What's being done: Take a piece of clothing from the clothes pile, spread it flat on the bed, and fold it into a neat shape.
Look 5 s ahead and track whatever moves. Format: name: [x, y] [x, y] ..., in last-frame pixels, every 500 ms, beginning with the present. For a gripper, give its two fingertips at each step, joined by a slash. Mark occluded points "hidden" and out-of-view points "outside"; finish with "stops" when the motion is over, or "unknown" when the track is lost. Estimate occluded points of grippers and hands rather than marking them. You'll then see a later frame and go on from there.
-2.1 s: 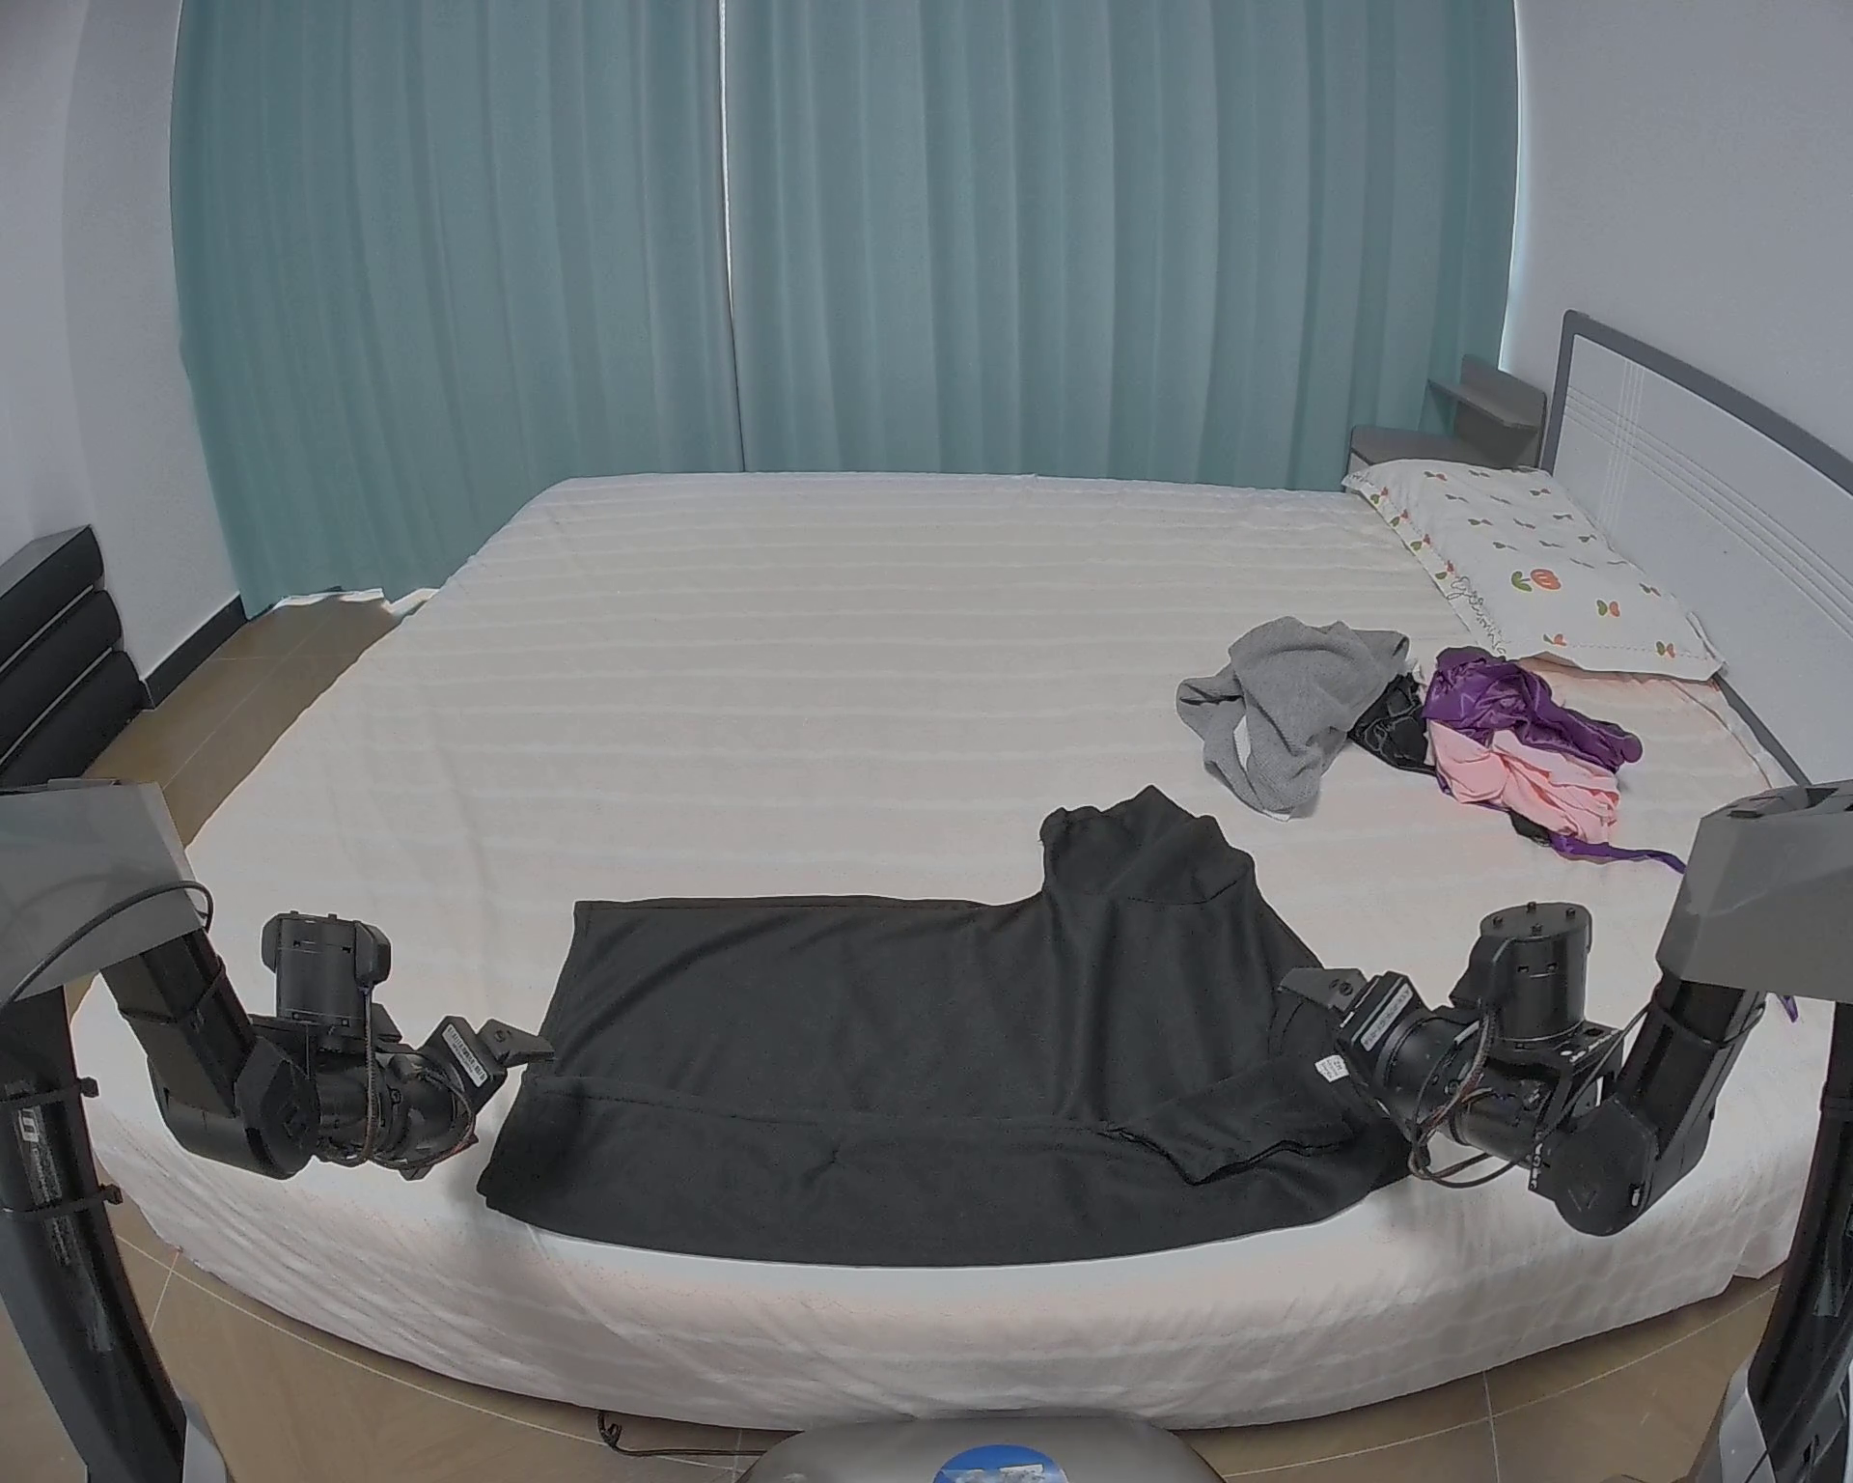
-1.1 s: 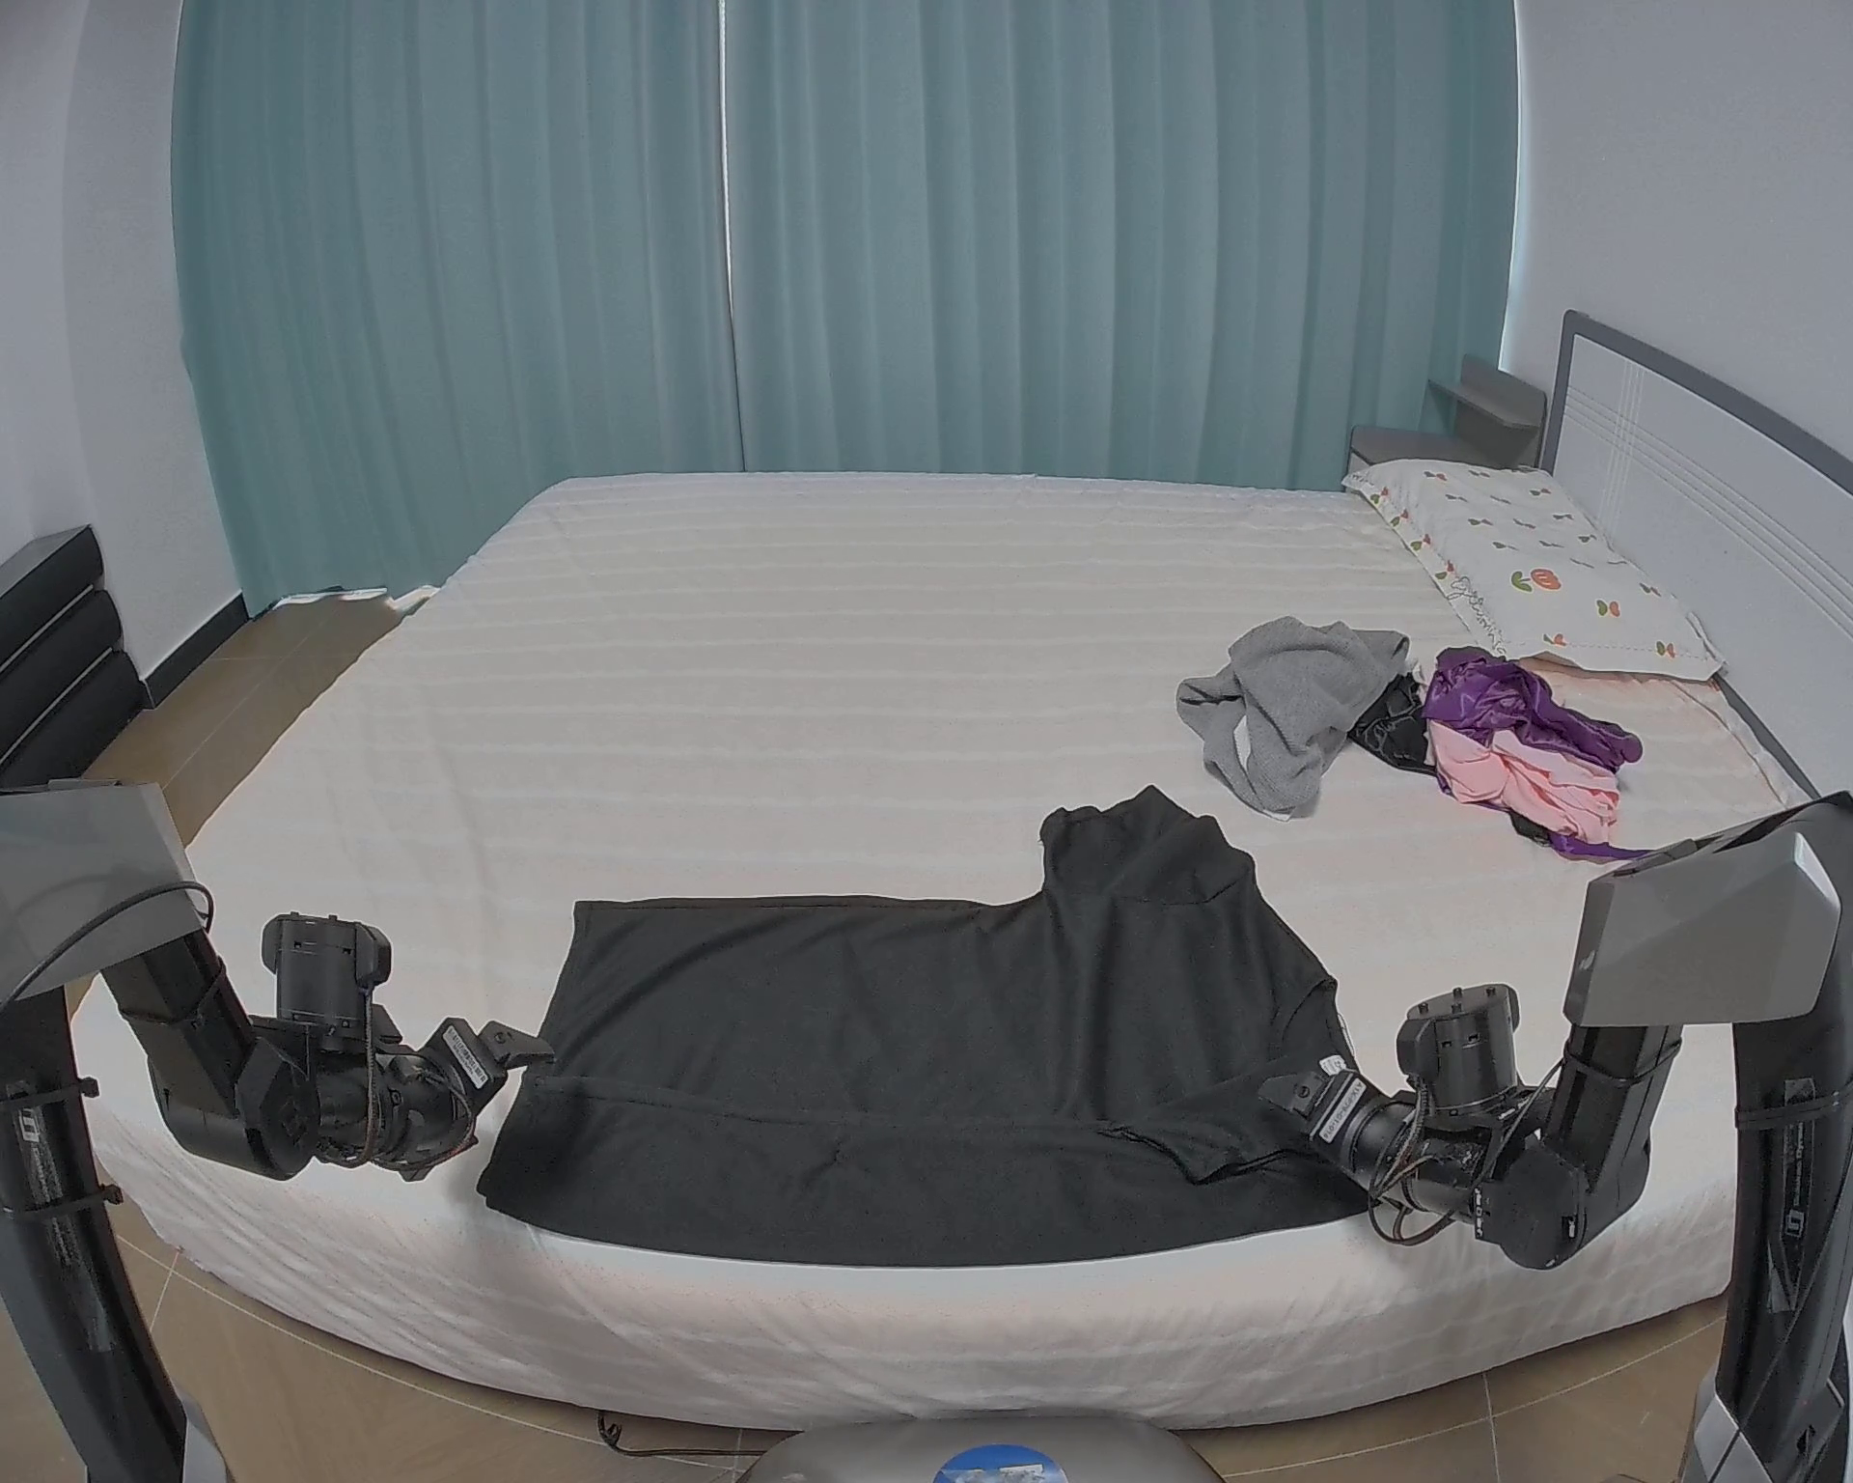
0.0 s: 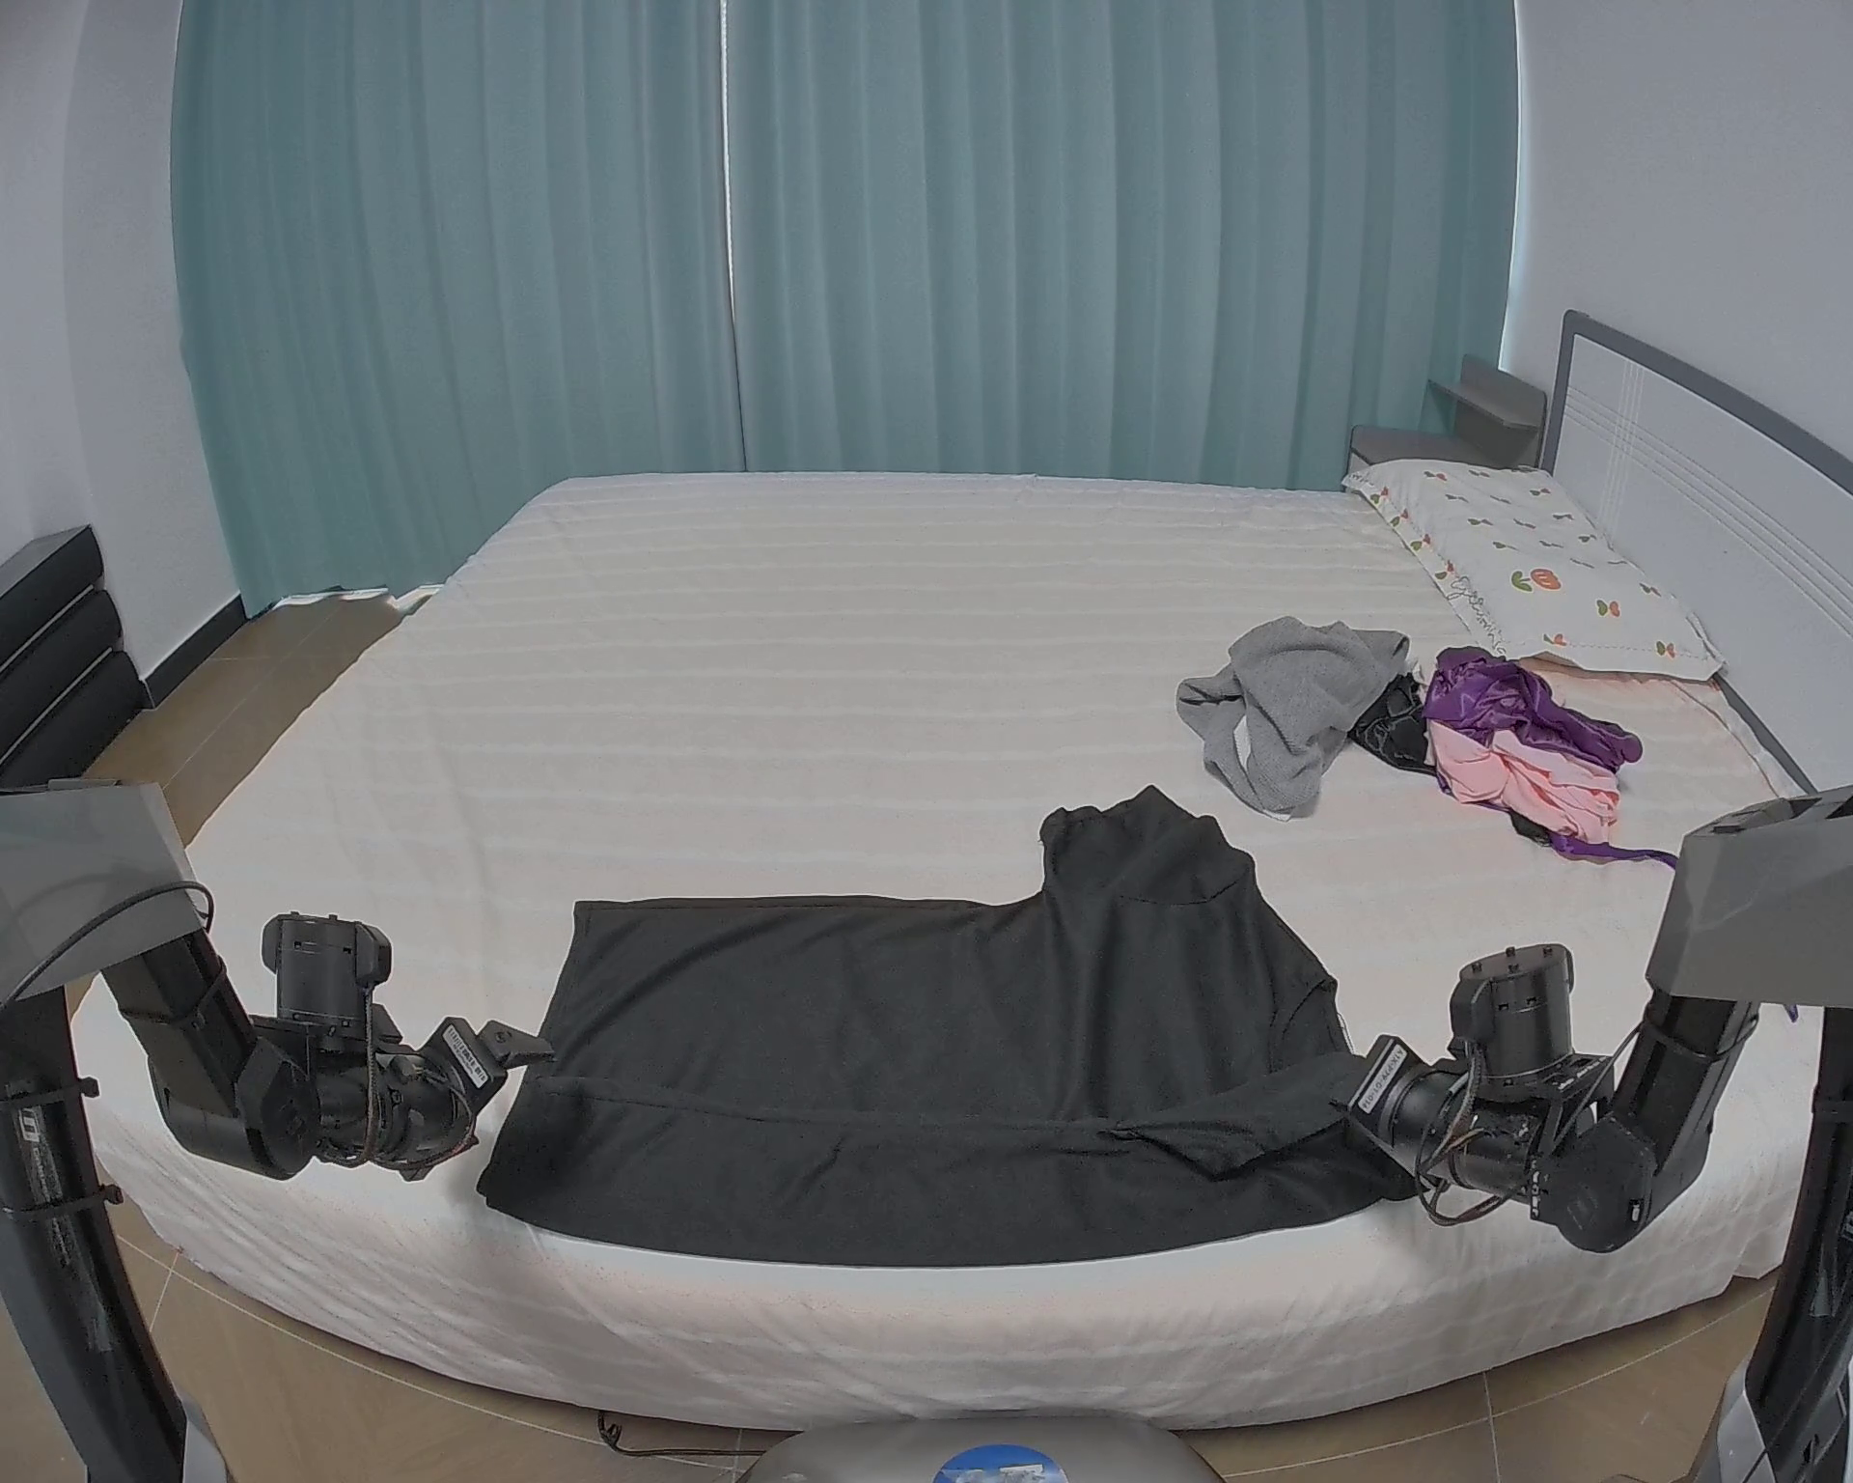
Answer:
black T-shirt: [970, 1063] [971, 1065] [973, 1066] [972, 1081] [970, 1101] [969, 1105] [964, 1127] stops
robot's left gripper: [474, 1137]/[547, 1056] [474, 1138]/[547, 1056] [474, 1139]/[547, 1057] [472, 1119]/[539, 1031] [473, 1117]/[539, 1029] [473, 1110]/[536, 1019] [472, 1116]/[537, 1025] [481, 1139]/[565, 1080] [509, 1151]/[599, 1108] [533, 1147]/[538, 1144] [514, 1148]/[519, 1145]
robot's right gripper: [1338, 1094]/[1343, 1098] [1362, 1154]/[1367, 1158] [1307, 1128]/[1401, 1183] [1278, 1007]/[1368, 1073] [1282, 988]/[1355, 1071] [1284, 993]/[1355, 1077] [1285, 998]/[1356, 1082] [1279, 1008]/[1352, 1090] [1277, 1014]/[1351, 1095] [1279, 1031]/[1357, 1107] [1269, 1073]/[1359, 1126]

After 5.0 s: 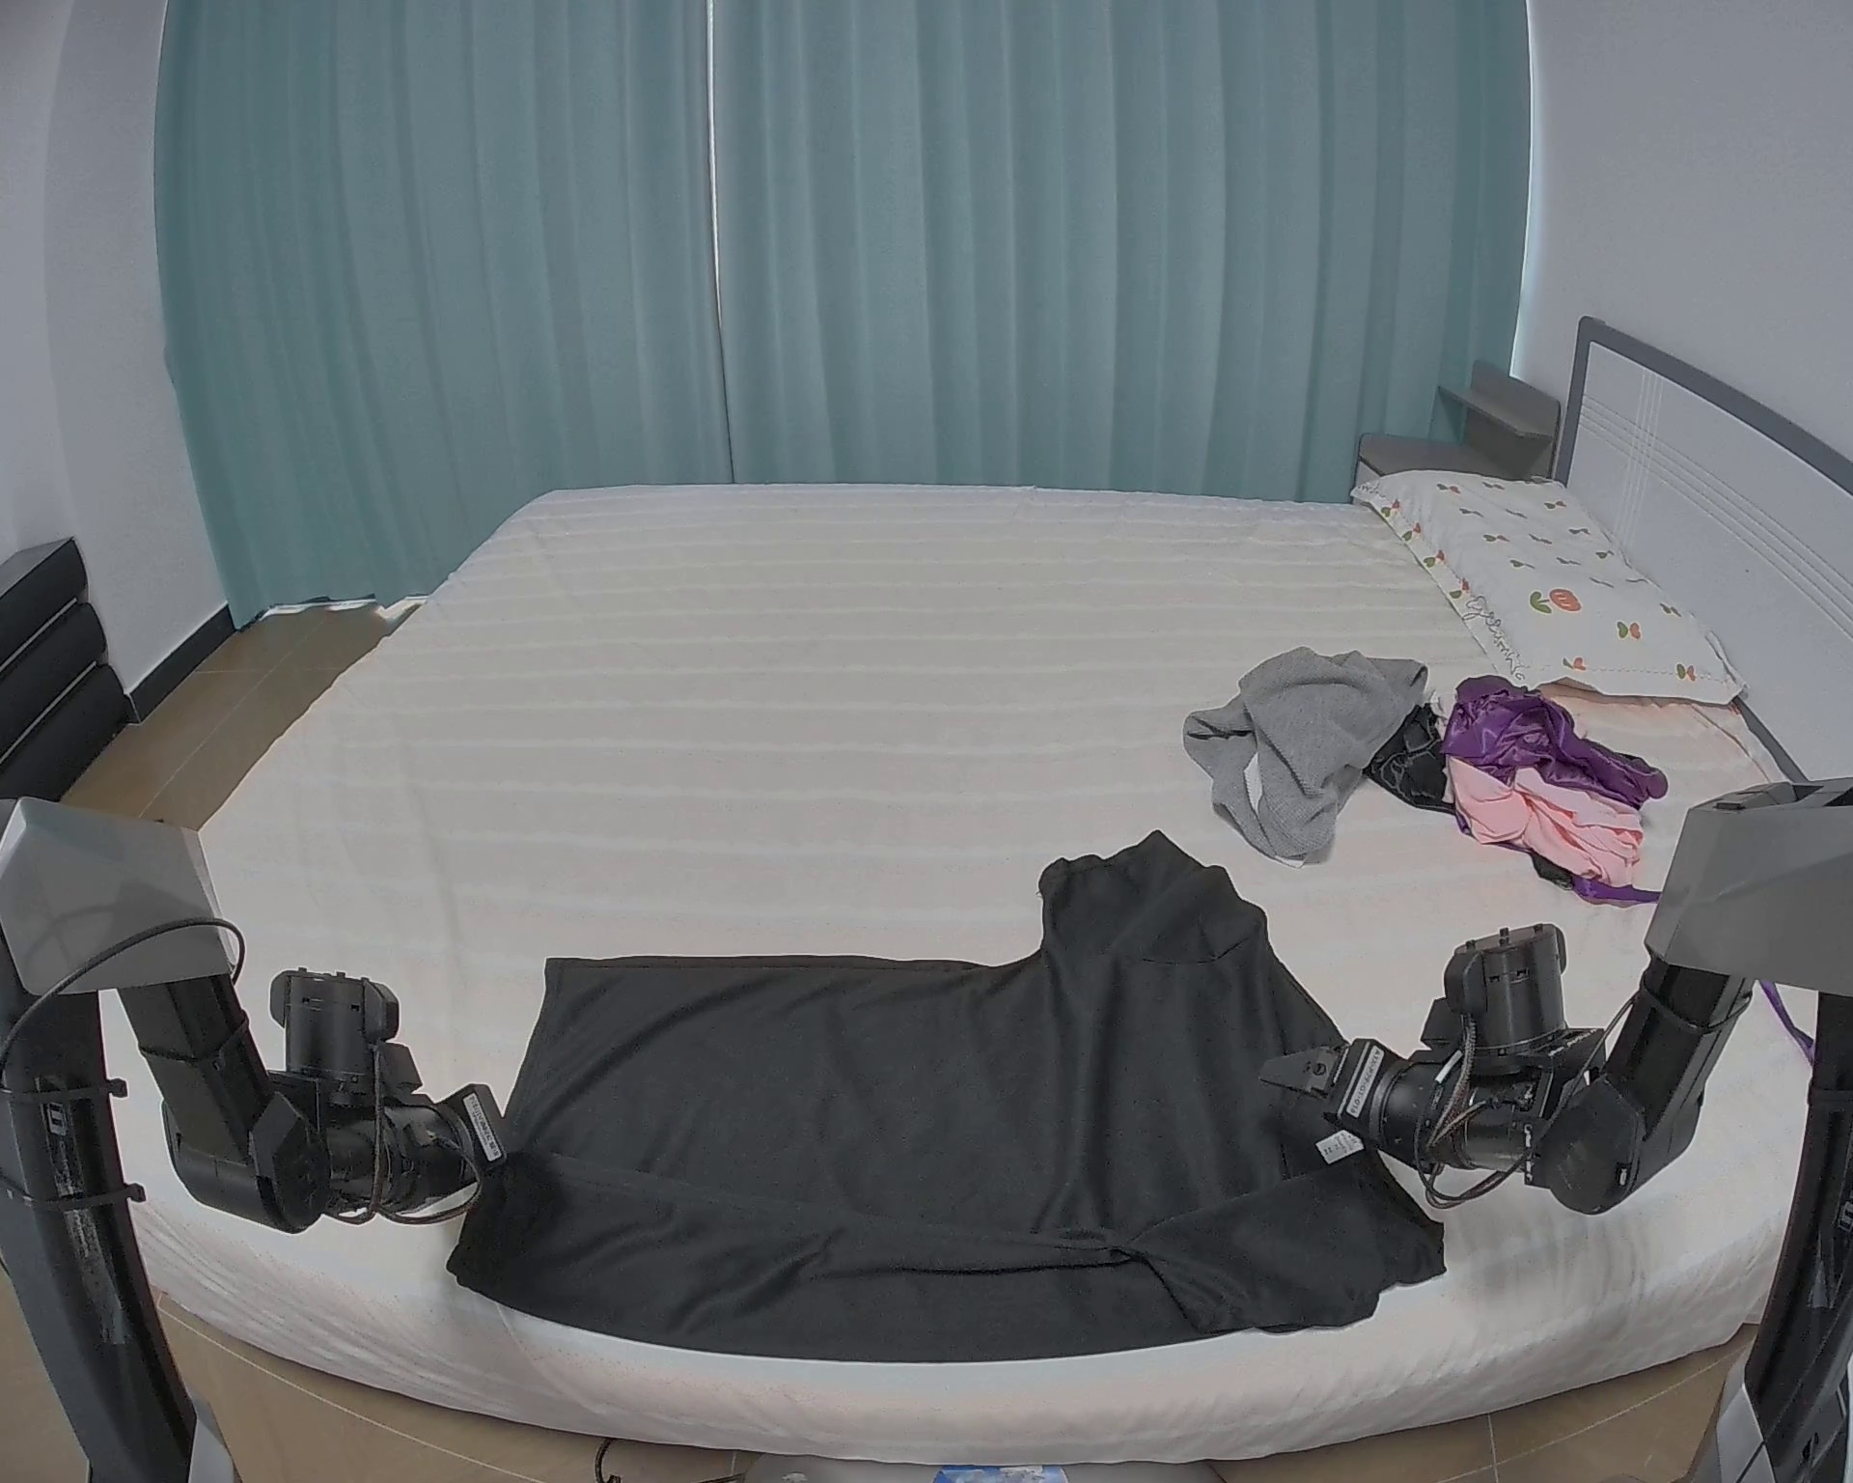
robot's left gripper: [514, 1148]/[519, 1145] [513, 1146]/[518, 1143] [511, 1144]/[517, 1141] [513, 1144]/[518, 1141] [515, 1146]/[520, 1143] [512, 1145]/[517, 1142] [506, 1141]/[511, 1138] [488, 1123]/[493, 1120] [472, 1116]/[478, 1113] [480, 1122]/[485, 1119] [475, 1163]/[523, 1134]
robot's right gripper: [1269, 1073]/[1359, 1126] [1310, 1098]/[1390, 1132] [1298, 1171]/[1379, 1191] [1291, 1182]/[1369, 1197] [1318, 1190]/[1342, 1194] [1347, 1169]/[1352, 1170] [1370, 1136]/[1375, 1137] [1372, 1116]/[1376, 1118] [1381, 1110]/[1385, 1112] [1385, 1107]/[1388, 1109] [1326, 1124]/[1377, 1146]

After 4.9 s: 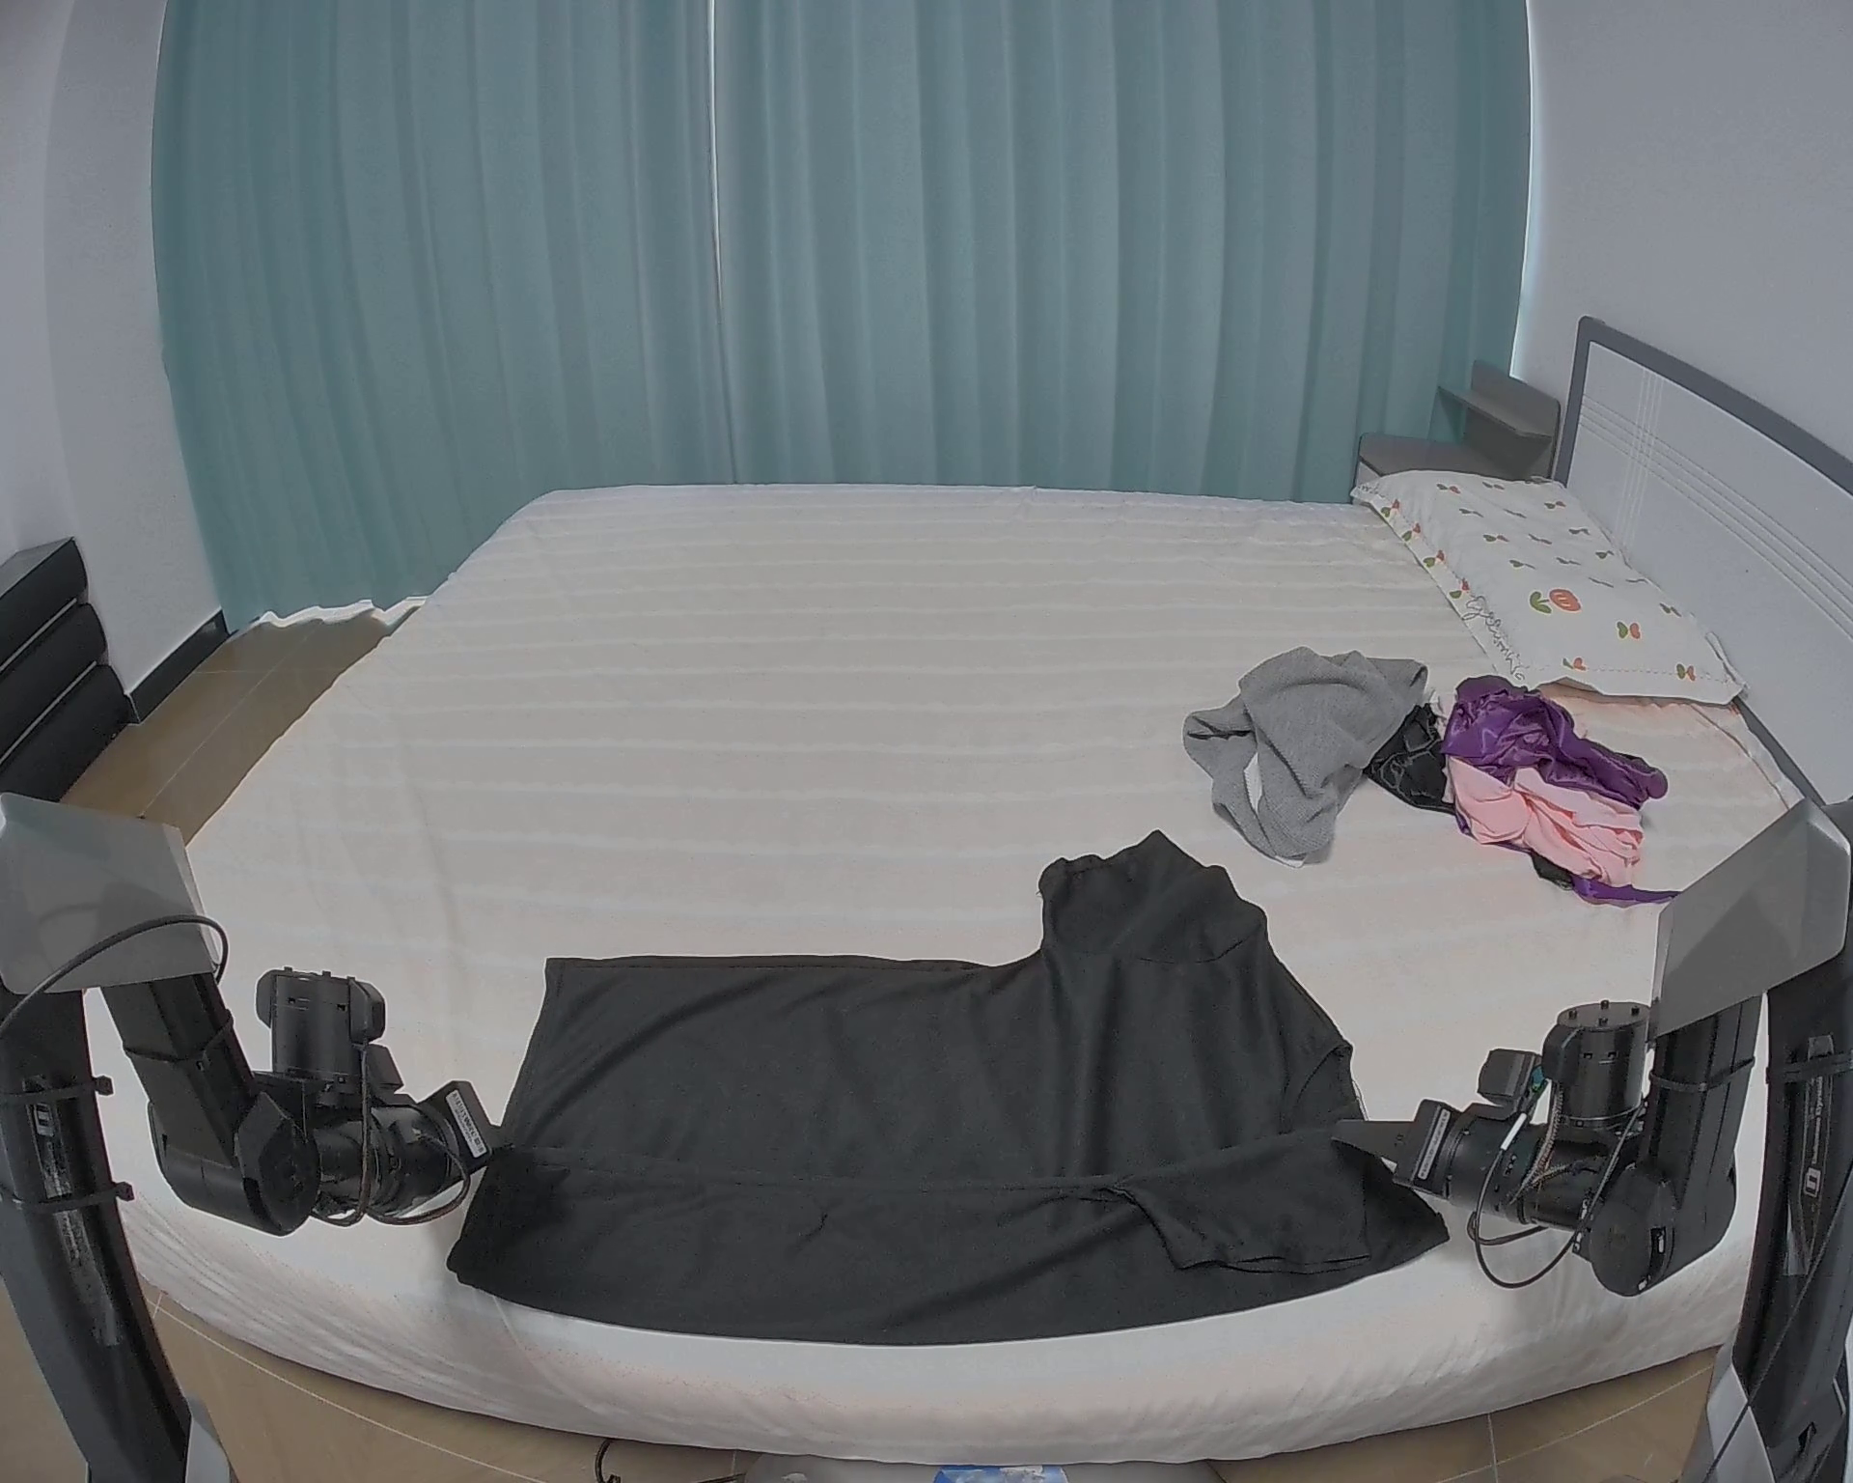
robot's left gripper: [488, 1151]/[506, 1140] [452, 1150]/[538, 1088] [452, 1141]/[532, 1069] [457, 1072]/[535, 999] [501, 959]/[576, 889] [536, 983]/[612, 920] [561, 972]/[575, 959] [529, 937]/[534, 932] stops
robot's right gripper: [1343, 1129]/[1368, 1140] [1315, 1108]/[1386, 1140] [1315, 1109]/[1386, 1140] [1311, 1110]/[1382, 1141] [1309, 1114]/[1380, 1145] [1305, 1125]/[1378, 1155] [1305, 1121]/[1378, 1151] [1291, 1107]/[1367, 1135] [1247, 1001]/[1331, 1038] [1223, 910]/[1310, 946] [1270, 967]/[1275, 969]

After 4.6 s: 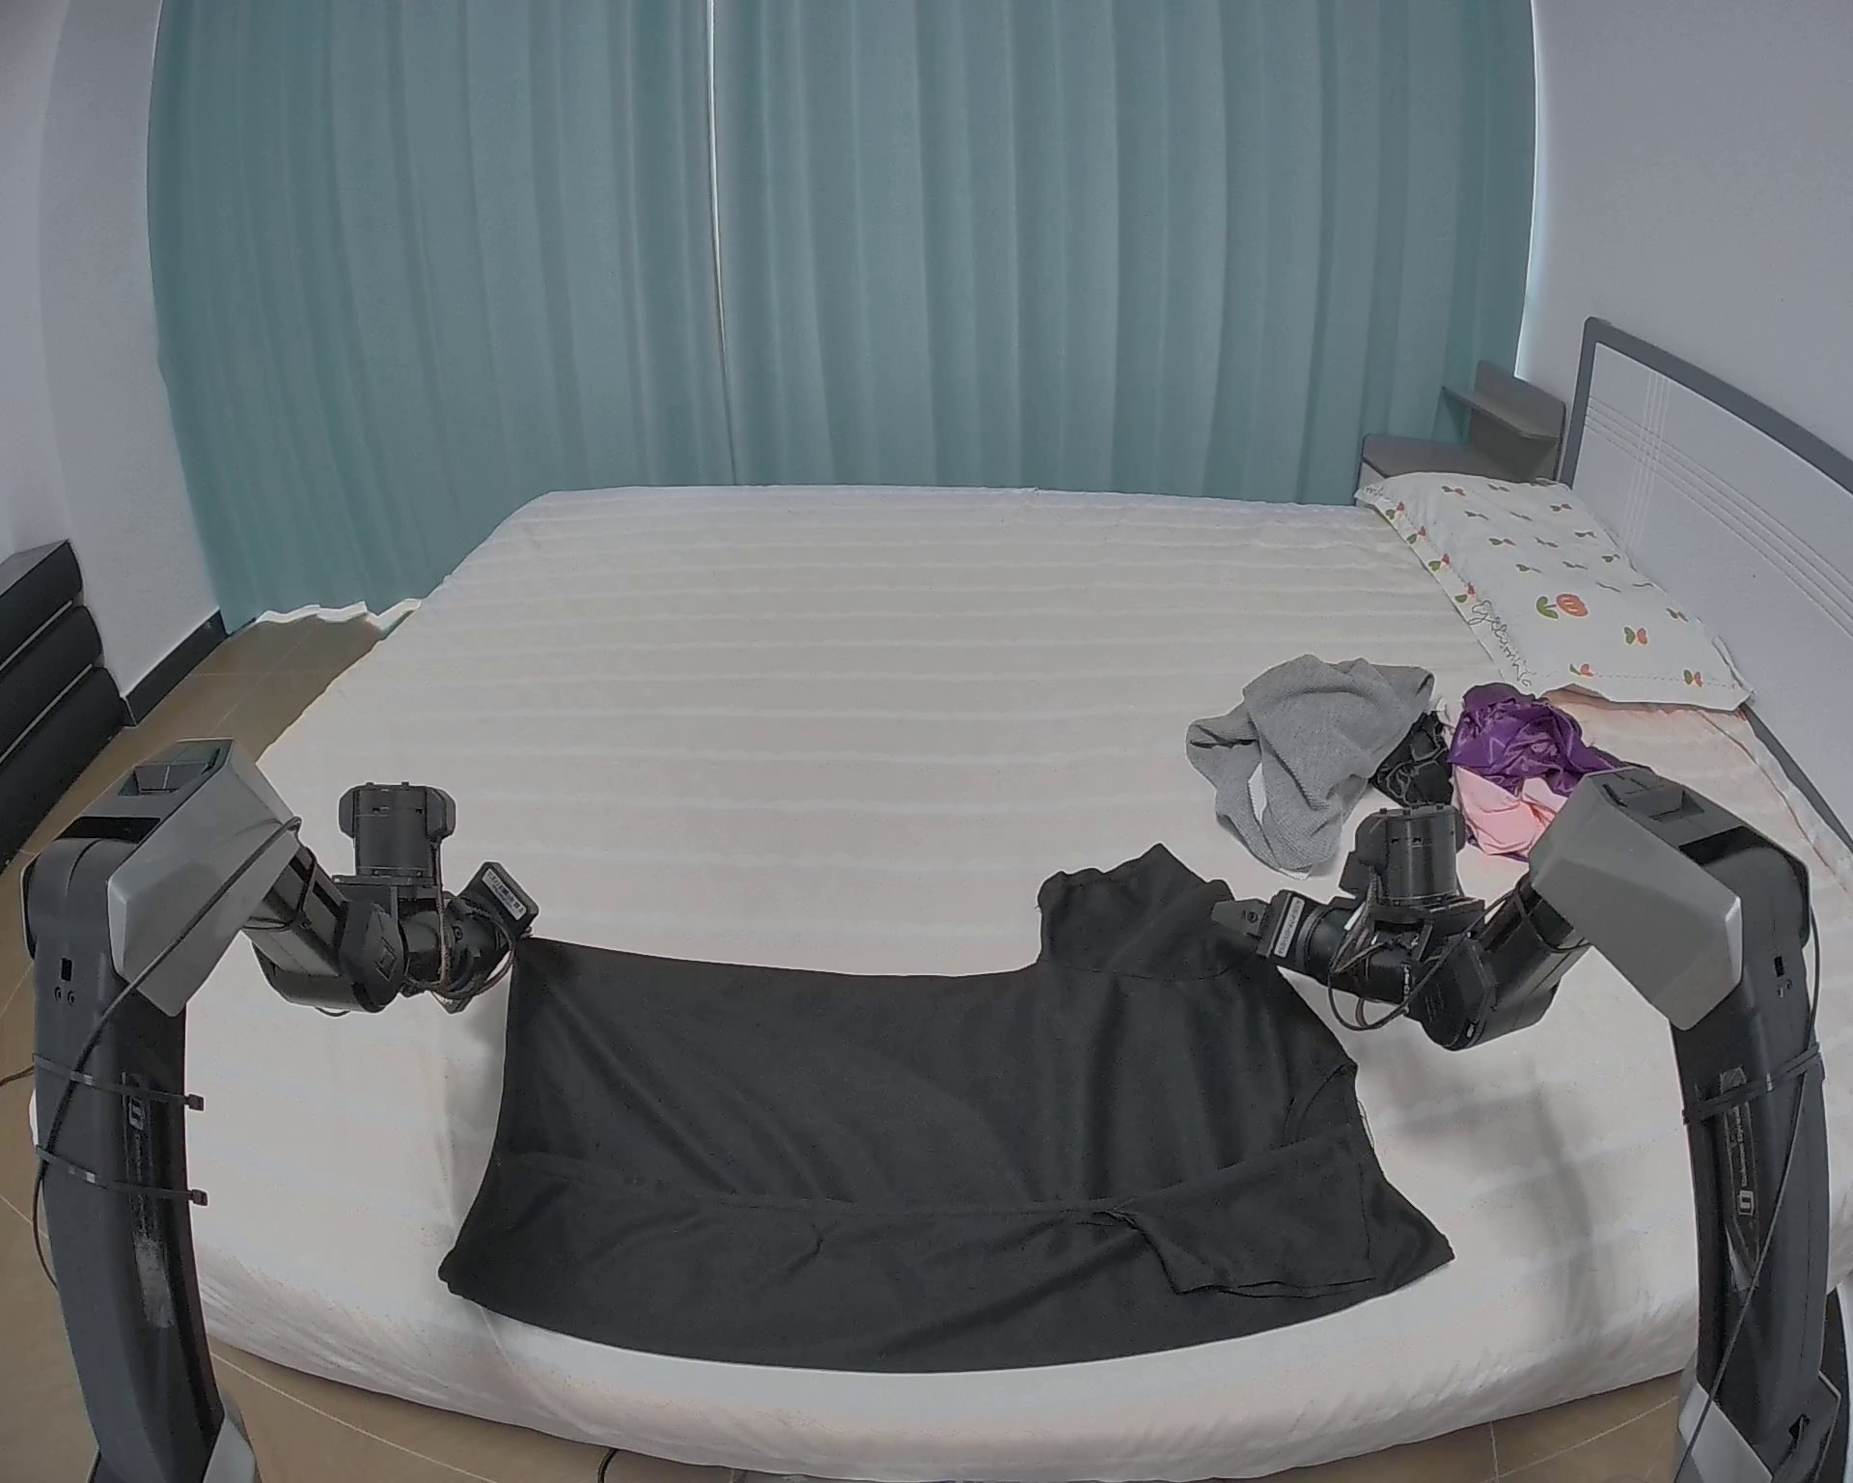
black T-shirt: [953, 1144] [951, 1144] [950, 1144] [950, 1144] [950, 1144] [949, 1136] [945, 1111] [941, 1086] [938, 1098] [935, 1115] [945, 1159]
robot's left gripper: [520, 936]/[524, 931] [516, 934]/[520, 929] [515, 933]/[519, 928] [515, 933]/[519, 928] [514, 931]/[518, 925] [513, 925]/[517, 920] [500, 901]/[504, 896] [487, 884]/[491, 878] [490, 899]/[494, 893] [480, 931]/[484, 926] [481, 1049]/[486, 1044]
robot's right gripper: [1220, 915]/[1305, 949] [1275, 979]/[1280, 981] [1245, 960]/[1306, 983] [1210, 890]/[1292, 944] [1219, 928]/[1249, 947] [1251, 908]/[1256, 911] [1274, 842]/[1279, 846] [1285, 805]/[1290, 808] [1293, 841]/[1297, 844] [1315, 888]/[1319, 891] [1332, 1000]/[1336, 1003]

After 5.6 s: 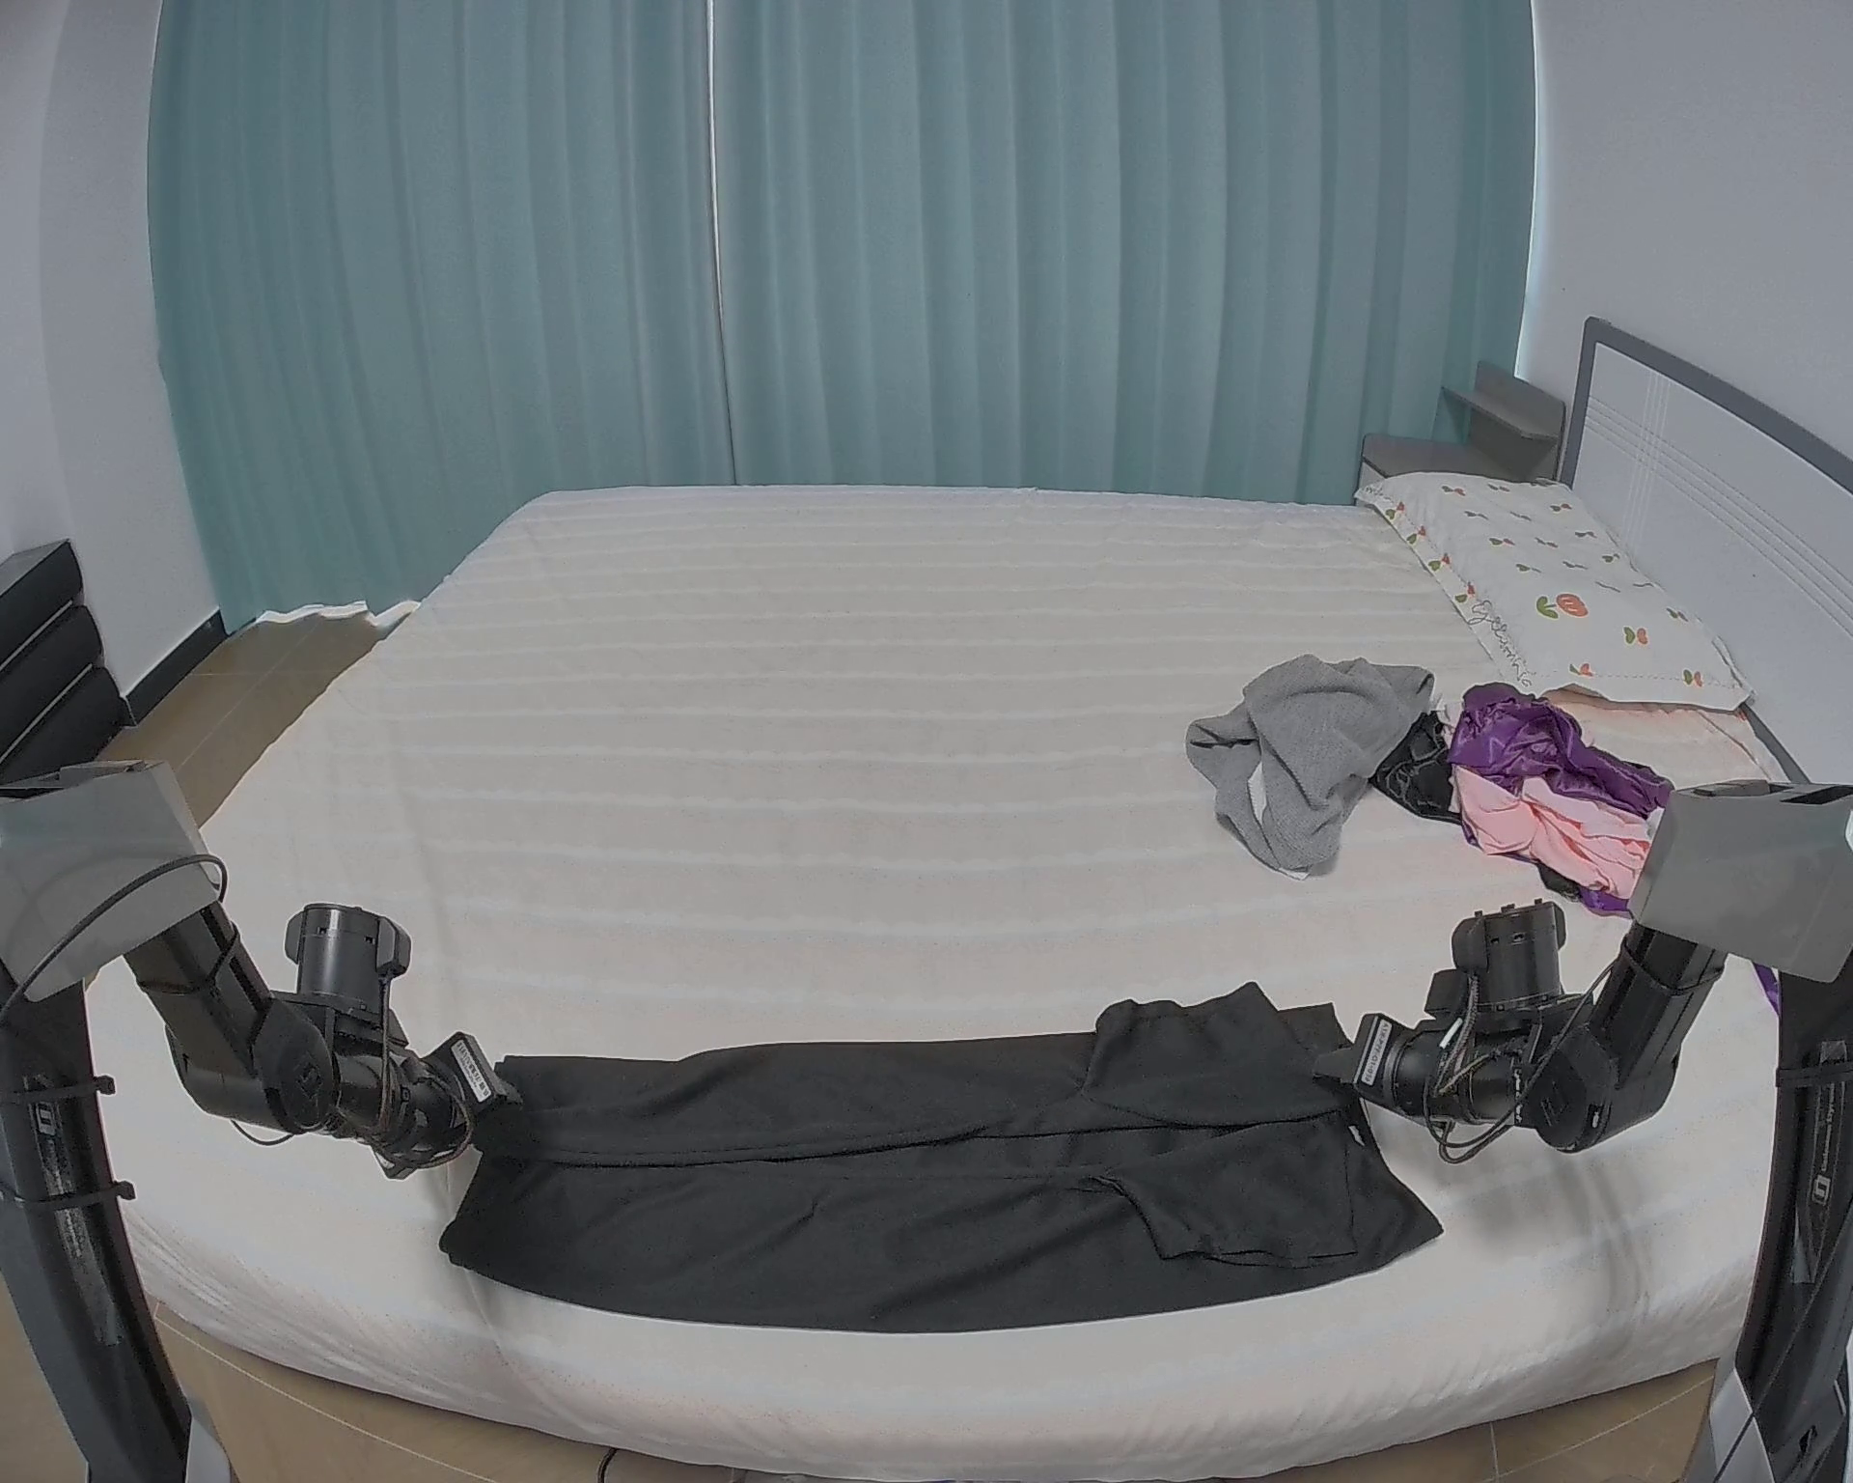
black T-shirt: [953, 1170] [953, 1170] [953, 1170] [953, 1170] [951, 1169] [949, 1168] [947, 1167] [947, 1167] [947, 1167] [948, 1148] [950, 1130]
robot's left gripper: [472, 1135]/[514, 1104] [466, 1093]/[540, 1010] [482, 1078]/[565, 1013] [521, 1041]/[525, 1037] [494, 1031]/[498, 1027] [494, 1034]/[498, 1030] [494, 1034]/[498, 1030] [491, 1036]/[500, 1026] [461, 1079]/[526, 995] [437, 1147]/[492, 1051] [438, 1192]/[514, 1115]
robot's right gripper: [1323, 1067]/[1346, 1079] [1300, 983]/[1377, 1049] [1297, 993]/[1373, 1058] [1288, 997]/[1363, 1063] [1296, 994]/[1370, 1062] [1300, 974]/[1370, 1045] [1335, 1009]/[1339, 1013] [1346, 1009]/[1351, 1013] [1319, 963]/[1385, 1038] stops

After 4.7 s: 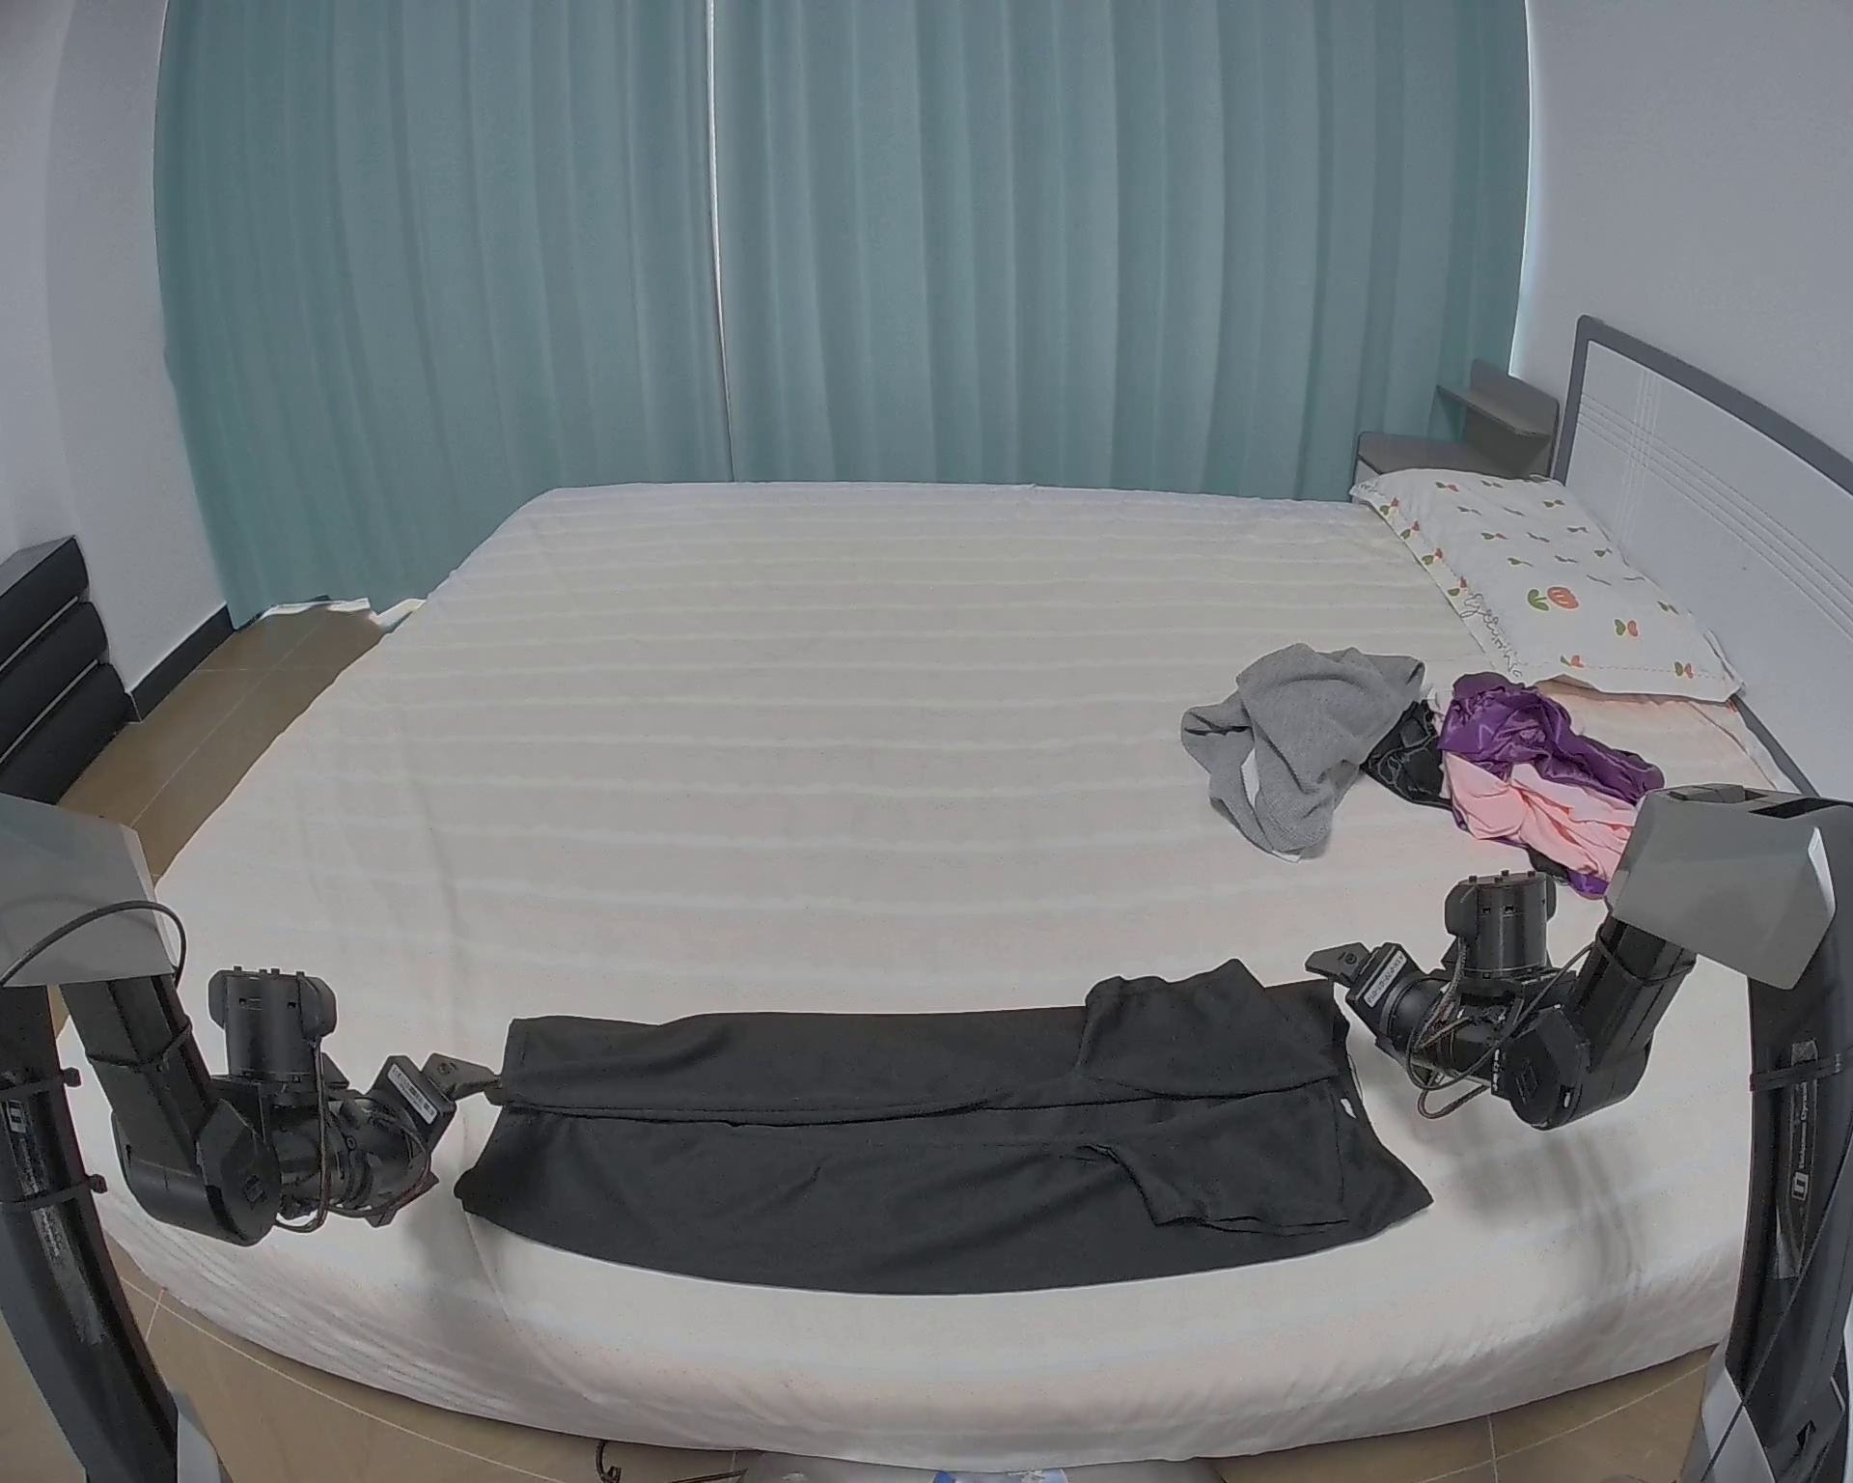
robot's left gripper: [436, 1175]/[496, 1081] [444, 1183]/[524, 1110] [479, 1182]/[485, 1178] [450, 1228]/[456, 1225] [428, 1233]/[470, 1213] [390, 1134]/[485, 1077] [512, 1045]/[583, 956] [560, 1080]/[640, 1002] [522, 1115]/[606, 1043] [468, 1059]/[538, 977] [486, 1050]/[565, 977]

